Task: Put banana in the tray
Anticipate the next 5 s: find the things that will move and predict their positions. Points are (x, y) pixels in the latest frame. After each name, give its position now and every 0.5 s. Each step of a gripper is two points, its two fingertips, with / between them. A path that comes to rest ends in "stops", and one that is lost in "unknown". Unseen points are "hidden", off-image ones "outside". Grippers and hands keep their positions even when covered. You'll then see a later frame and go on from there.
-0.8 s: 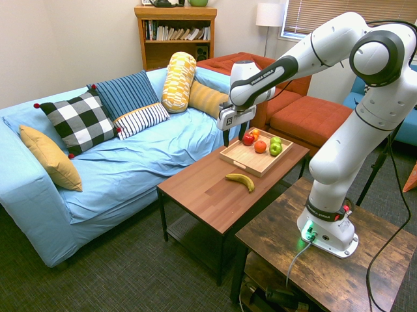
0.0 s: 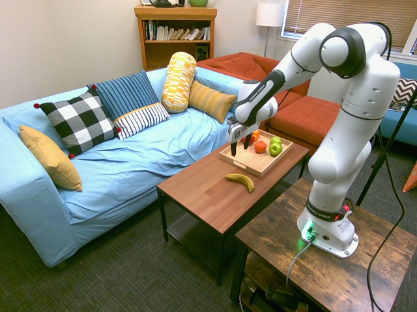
yellow banana: (242, 180) (242, 180) (242, 180) (242, 180) (242, 180) (241, 179) (240, 156) (249, 146) (252, 148) (252, 153) (253, 157)
robot gripper: (233, 156)/(246, 149) (235, 169)/(246, 161) (236, 180)/(246, 173) (237, 183)/(247, 176) (238, 182)/(246, 177) (239, 181)/(244, 177) (240, 158)/(245, 154) (248, 147)/(253, 144) (250, 148)/(256, 145) (250, 151)/(258, 147) (251, 155)/(260, 149)

